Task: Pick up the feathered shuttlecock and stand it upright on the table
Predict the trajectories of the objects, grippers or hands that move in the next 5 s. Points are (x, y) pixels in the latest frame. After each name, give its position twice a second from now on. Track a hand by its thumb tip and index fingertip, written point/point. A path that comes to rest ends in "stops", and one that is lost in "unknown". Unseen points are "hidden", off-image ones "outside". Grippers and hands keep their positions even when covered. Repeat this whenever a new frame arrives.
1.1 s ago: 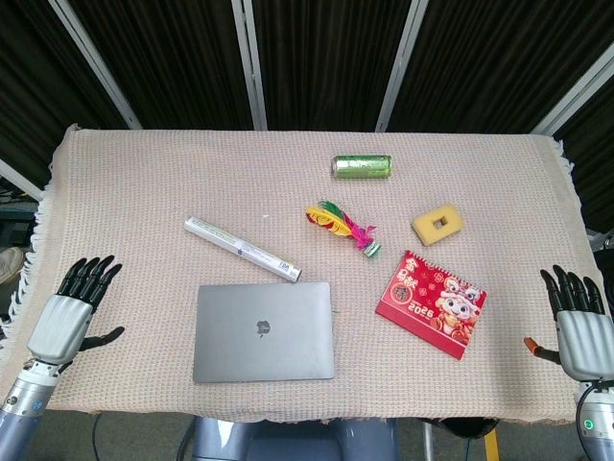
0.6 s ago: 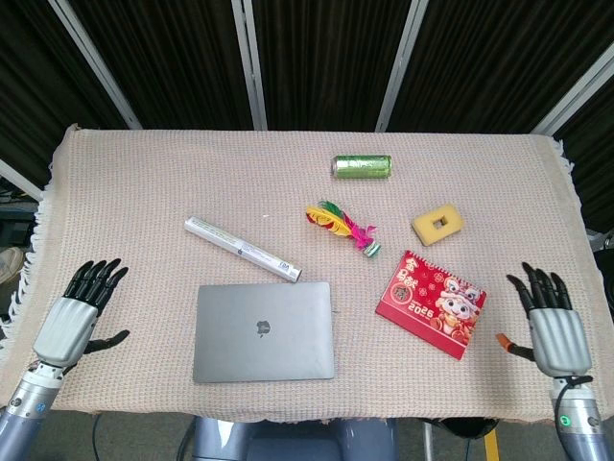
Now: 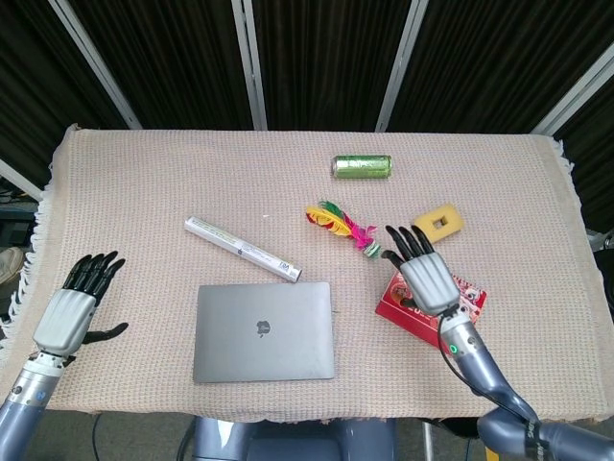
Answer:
colorful feathered shuttlecock: (342, 226) (342, 226) (342, 226) (342, 226) (342, 226) (350, 230) (365, 236) (388, 235) (411, 221) (401, 230) (384, 241)
left robot hand: (128, 325)/(125, 259) (131, 321)/(128, 256) (126, 316)/(122, 252) (124, 313)/(119, 250) (122, 311)/(116, 248) (124, 313)/(120, 250) (127, 317)/(124, 253) (134, 324)/(134, 260) (142, 332)/(145, 268) (147, 336)/(152, 273) (147, 337)/(153, 274)
right robot hand: (400, 302)/(382, 255) (366, 266)/(357, 225) (356, 255)/(346, 215) (347, 249)/(339, 211) (346, 242)/(339, 206) (354, 242)/(346, 215) (370, 245)/(360, 220) (392, 242)/(385, 219) (407, 230)/(412, 211) (391, 236)/(400, 214) (375, 250)/(385, 226)

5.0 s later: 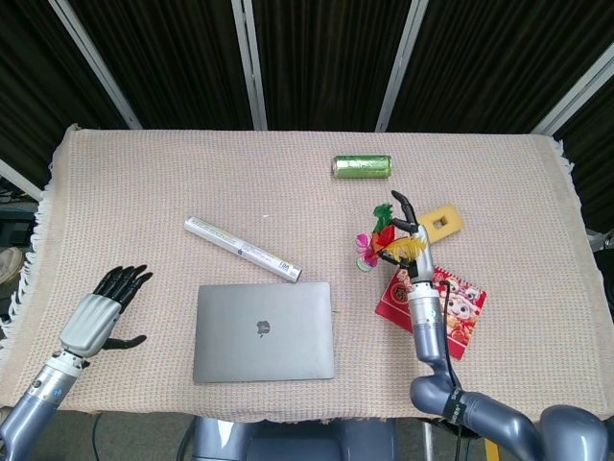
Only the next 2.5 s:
colorful feathered shuttlecock: (384, 241) (371, 261) (360, 277) stops
right robot hand: (375, 250)/(385, 226) (369, 270)/(374, 249) (356, 286)/(358, 268) (348, 290)/(371, 223) (398, 288)/(416, 212) (475, 299)/(479, 231)

